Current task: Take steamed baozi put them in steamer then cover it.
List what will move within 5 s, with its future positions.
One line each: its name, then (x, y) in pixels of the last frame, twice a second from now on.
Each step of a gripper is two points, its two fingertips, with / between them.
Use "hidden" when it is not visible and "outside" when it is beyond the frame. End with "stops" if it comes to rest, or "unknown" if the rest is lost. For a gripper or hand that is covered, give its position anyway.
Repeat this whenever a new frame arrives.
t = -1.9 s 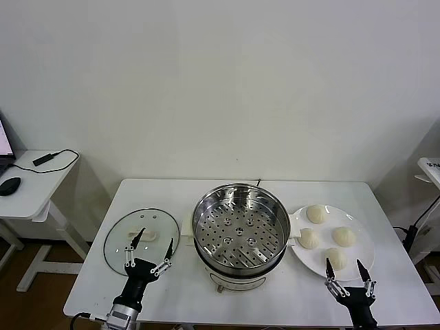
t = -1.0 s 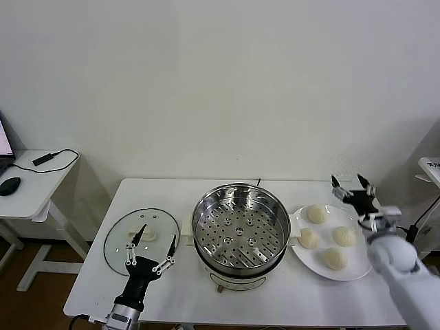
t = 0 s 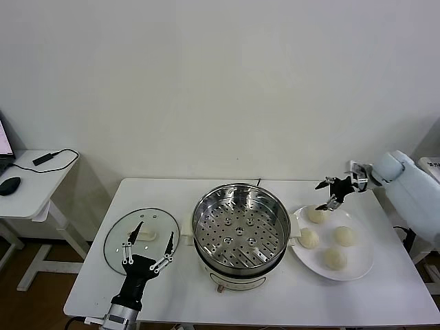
white baozi: (316, 214) (316, 213) (316, 213) (316, 213) (313, 188) (274, 174) (251, 199) (243, 209) (241, 209) (239, 209) (237, 210)
robot's left gripper: (141, 221)/(173, 231) (140, 223)/(172, 232) (139, 223)/(171, 232) (136, 220)/(169, 230) (139, 217)/(171, 227) (137, 215)/(171, 225) (133, 214)/(167, 223) (132, 214)/(166, 223) (132, 213)/(166, 223) (136, 211)/(170, 221) (136, 211)/(170, 221)
robot's right gripper: (319, 192)/(321, 213) (319, 199)/(325, 220) (318, 202)/(325, 221) (319, 199)/(325, 216) (302, 167)/(313, 183) (259, 172)/(277, 184) (241, 199)/(260, 206) (233, 204)/(252, 209) (228, 201)/(253, 207) (271, 178)/(293, 196) (311, 199)/(323, 222)

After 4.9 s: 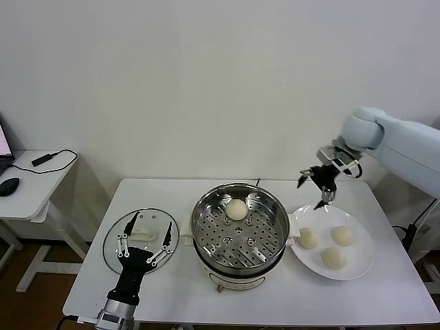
white baozi: (309, 239) (308, 238) (308, 238) (307, 237) (308, 226) (291, 197) (246, 206) (226, 219) (211, 229) stops
robot's right gripper: (307, 193)/(321, 216) (313, 213)/(322, 236) (308, 224)/(315, 246) (307, 226)/(312, 245) (308, 213)/(314, 230) (280, 186)/(291, 204) (236, 202)/(246, 220) (213, 214)/(222, 232) (209, 216)/(219, 239) (225, 204)/(237, 228) (298, 190)/(312, 215)

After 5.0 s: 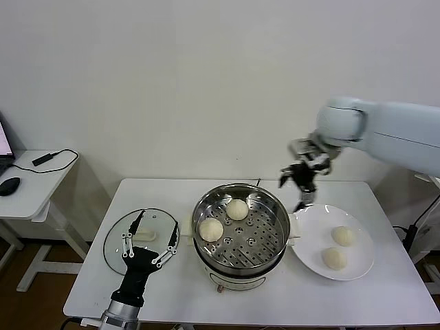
white baozi: (335, 258) (335, 258) (335, 258) (335, 258) (335, 257) (312, 219) (266, 212) (251, 227) (245, 245) (241, 253) (240, 254)
robot's right gripper: (298, 190)/(312, 215) (334, 221)/(348, 246) (335, 241)/(349, 265) (333, 245)/(345, 270) (333, 247)/(342, 266) (303, 204)/(317, 222) (250, 205)/(271, 215) (234, 234)/(257, 235) (232, 249)/(255, 246) (229, 253)/(257, 249) (242, 211)/(271, 218)

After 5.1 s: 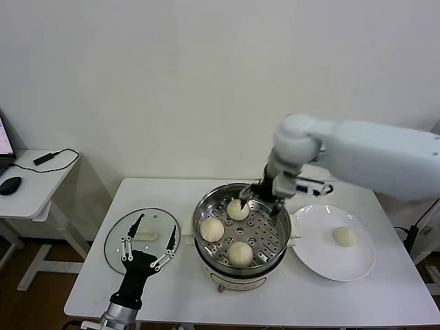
white baozi: (344, 237) (344, 237) (344, 237) (344, 237) (345, 235) (340, 222) (313, 196) (295, 207) (277, 218) (264, 227) (265, 228)
robot's right gripper: (252, 199)/(280, 211) (318, 181)/(335, 204) (346, 206)/(356, 229) (347, 221)/(355, 244) (347, 226)/(353, 246) (344, 208)/(351, 226) (298, 180)/(307, 199) (266, 200)/(277, 220) (262, 215)/(274, 233) (263, 216)/(274, 234) (262, 213)/(276, 236)

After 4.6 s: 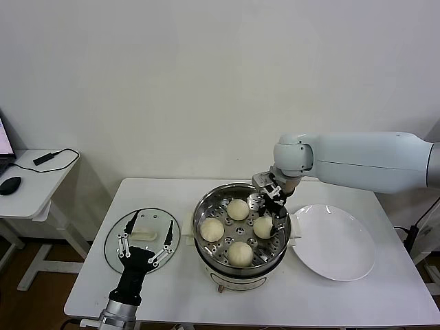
robot's left gripper: (137, 209)/(172, 220) (136, 209)/(171, 219) (130, 204)/(166, 213) (130, 200)/(165, 209) (134, 203)/(162, 216) (135, 222)/(149, 237) (140, 227)/(148, 242) (140, 221)/(145, 235) (141, 215)/(145, 229) (142, 211)/(147, 225) (145, 214)/(147, 222)
robot's right gripper: (263, 216)/(275, 234) (260, 212)/(275, 236) (227, 173)/(232, 202) (256, 97)/(232, 119) (338, 137)/(307, 141) (367, 193)/(336, 192) (372, 213)/(341, 211) (373, 219)/(342, 217) (373, 222)/(342, 220) stops

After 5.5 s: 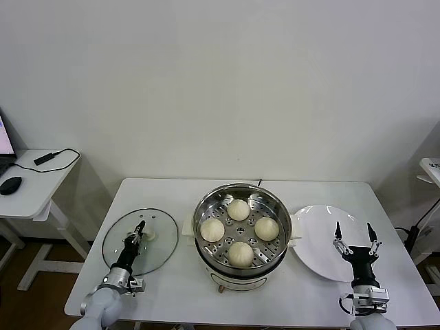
glass lid with white handle: (140, 242) (129, 227) (140, 206) (203, 211) (230, 217) (244, 222) (243, 223) stops
robot's left gripper: (144, 218)/(145, 220) (130, 203)/(131, 205) (138, 177)/(140, 180) (201, 176)/(202, 178) (238, 185)/(239, 187) (247, 186)/(248, 189) (247, 188)/(247, 191) (247, 191)/(247, 194) stops
robot's right gripper: (370, 223)/(339, 221) (368, 220)/(337, 219) (367, 219)/(336, 218) (363, 219)/(333, 218) (362, 220)/(332, 218) stops

